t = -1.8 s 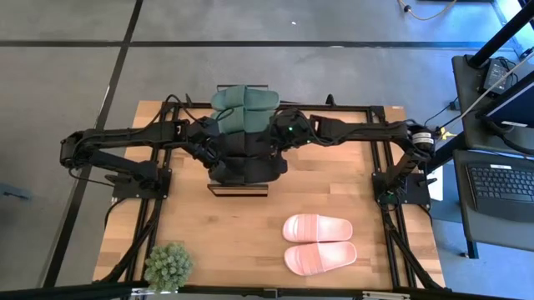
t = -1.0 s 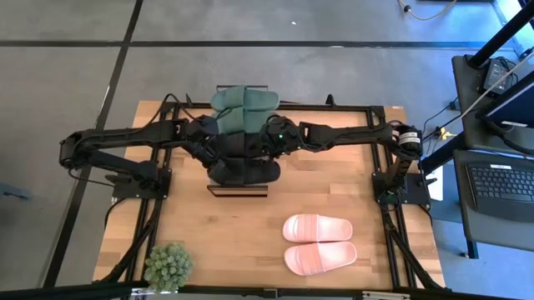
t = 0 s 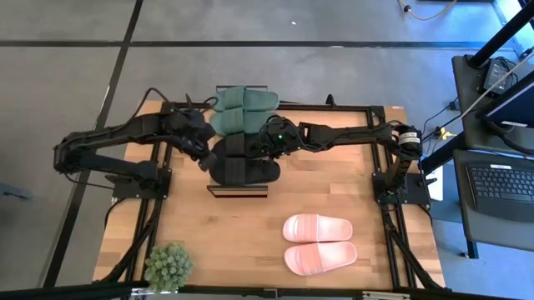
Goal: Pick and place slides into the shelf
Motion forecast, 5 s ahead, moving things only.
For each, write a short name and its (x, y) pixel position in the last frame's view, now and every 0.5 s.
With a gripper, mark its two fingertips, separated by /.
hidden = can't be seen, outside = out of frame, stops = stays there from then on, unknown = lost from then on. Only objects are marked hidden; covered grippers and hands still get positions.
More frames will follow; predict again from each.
robot's left gripper: (218, 161)/(222, 166) (221, 165)/(225, 170) (219, 164)/(223, 169) (215, 152)/(218, 157) (219, 145)/(220, 151) (218, 131)/(219, 138) (216, 126)/(217, 134) stops
robot's right gripper: (251, 167)/(252, 152) (251, 167)/(252, 152) (251, 166)/(252, 151) (250, 165)/(251, 150) (252, 158)/(254, 142) (271, 163)/(275, 151) (284, 186)/(294, 174) (289, 187)/(297, 178) (294, 206)/(301, 201) (303, 224)/(312, 221) (310, 225)/(321, 223)

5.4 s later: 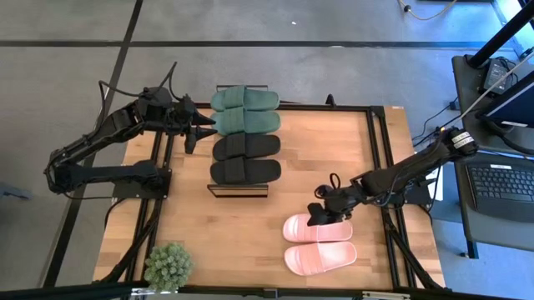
pink slide sandal: (317, 228) (317, 228) (311, 230) (313, 223) (322, 196) (323, 160) (309, 142) (296, 135) (289, 135) stops
robot's right gripper: (308, 225)/(320, 224) (308, 225)/(319, 225) (301, 232)/(308, 232) (301, 228)/(301, 228) (312, 198)/(312, 198) (313, 162)/(313, 162) (306, 142)/(306, 142) (287, 134)/(287, 134) (283, 133)/(283, 133) stops

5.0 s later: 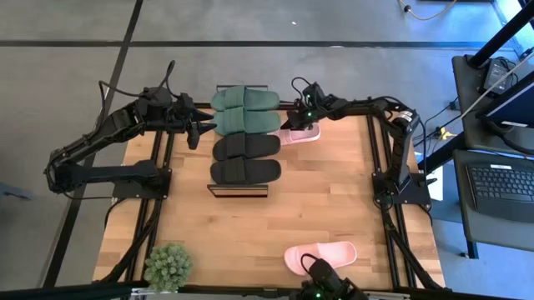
pink slide sandal: (289, 134) (286, 121) (292, 123) stops
robot's right gripper: (281, 129)/(285, 130) (282, 114)/(286, 114) (290, 122)/(295, 121) (299, 128)/(305, 126) (317, 116)/(324, 114) stops

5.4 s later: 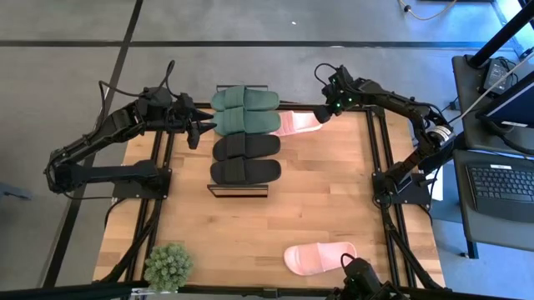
pink slide sandal: (292, 123) (292, 123) (292, 123) (292, 123) (292, 123) (290, 123) (283, 124) (270, 124) (266, 124) stops
robot's right gripper: (318, 116)/(324, 113) (326, 114)/(334, 112) (323, 108)/(330, 107) (330, 114)/(338, 113) (327, 125)/(336, 124) (325, 119)/(333, 118) (315, 122)/(323, 121) (300, 123)/(308, 122) stops

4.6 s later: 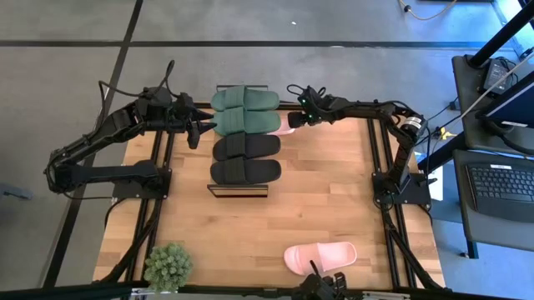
pink slide sandal: (266, 124) (262, 125) (256, 126) stops
robot's right gripper: (298, 121)/(306, 119) (297, 125)/(305, 123) (289, 126)/(296, 125) (286, 125)/(293, 125) (304, 120)/(313, 119) (320, 175)/(327, 174) (344, 227)/(354, 225) (346, 250)/(356, 249) (349, 250)/(358, 249) (349, 249)/(358, 248) (344, 255)/(353, 254)

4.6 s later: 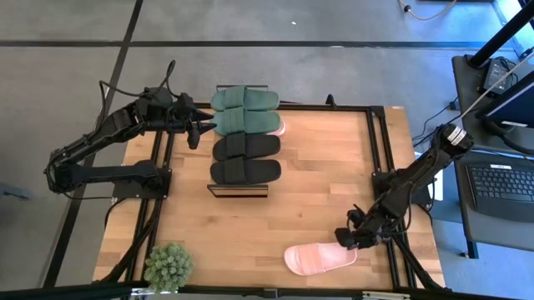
pink slide sandal: (320, 258) (319, 257) (319, 257) (317, 257) (314, 239) (320, 200) (317, 174) (303, 165) (288, 158) (270, 150) (260, 148)
robot's right gripper: (349, 249)/(358, 248) (344, 255)/(353, 254) (344, 256)/(352, 254) (349, 256)/(351, 255) (343, 244)/(344, 244) (349, 214)/(351, 215) (346, 186)/(347, 186) (333, 173)/(334, 173) (314, 163)/(315, 163) (301, 154)/(301, 154) (288, 149)/(289, 149)

